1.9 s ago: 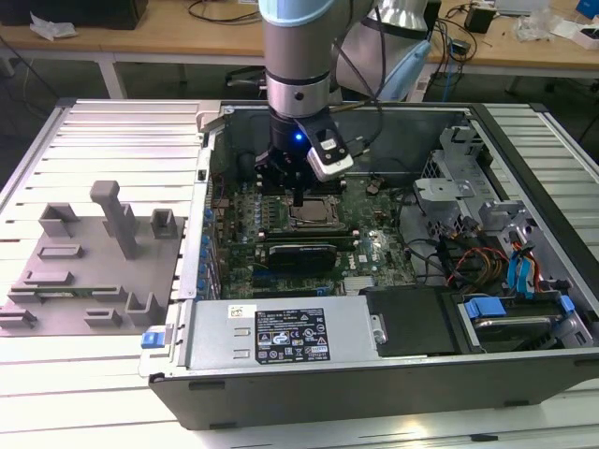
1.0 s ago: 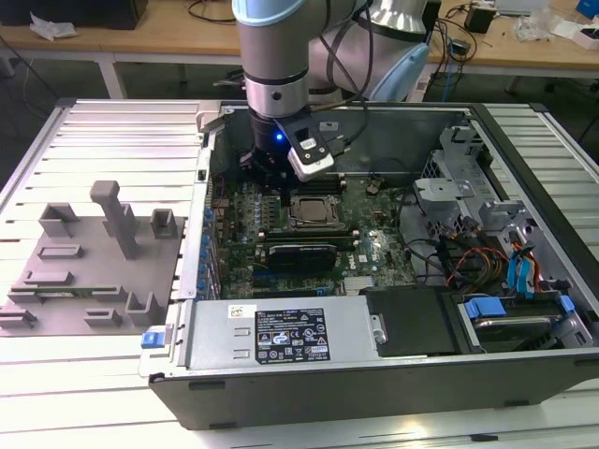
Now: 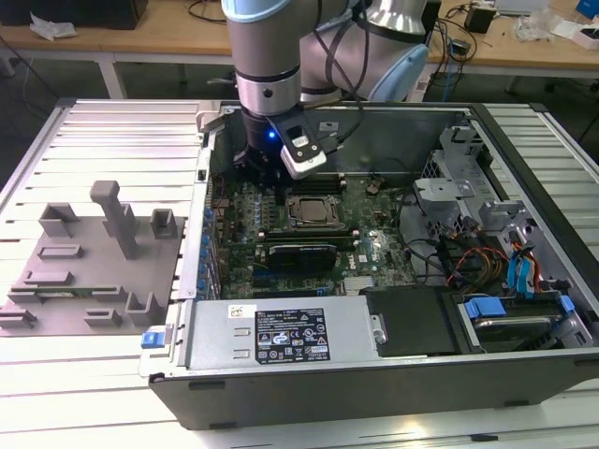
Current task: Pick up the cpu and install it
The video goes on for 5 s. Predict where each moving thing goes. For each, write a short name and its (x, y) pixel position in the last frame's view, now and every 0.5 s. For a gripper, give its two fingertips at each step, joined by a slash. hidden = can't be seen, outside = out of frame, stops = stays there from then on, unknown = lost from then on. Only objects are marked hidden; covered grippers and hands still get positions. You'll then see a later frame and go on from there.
gripper: (281, 204)/(280, 204) (281, 199)/(281, 199) (281, 195)/(281, 195) (281, 195)/(281, 195) (278, 195)/(277, 195) (274, 190)/(274, 190) (271, 184)/(271, 184) (270, 178)/(270, 178) stops

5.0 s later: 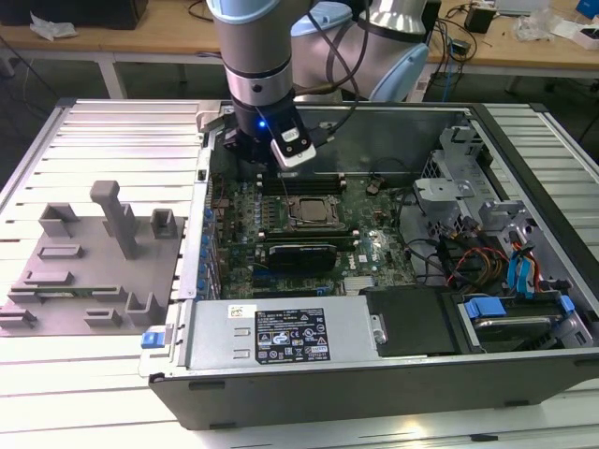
metal CPU socket lever: (284, 186) (285, 186) (288, 185) (293, 185) (297, 186) (300, 186) (302, 187) stops
gripper: (273, 175)/(272, 175) (276, 175)/(275, 175) (281, 176)/(280, 176) (285, 177)/(285, 177) (289, 179)/(289, 179) (291, 179)/(291, 179) (300, 182)/(299, 182) (307, 184)/(307, 184) stops

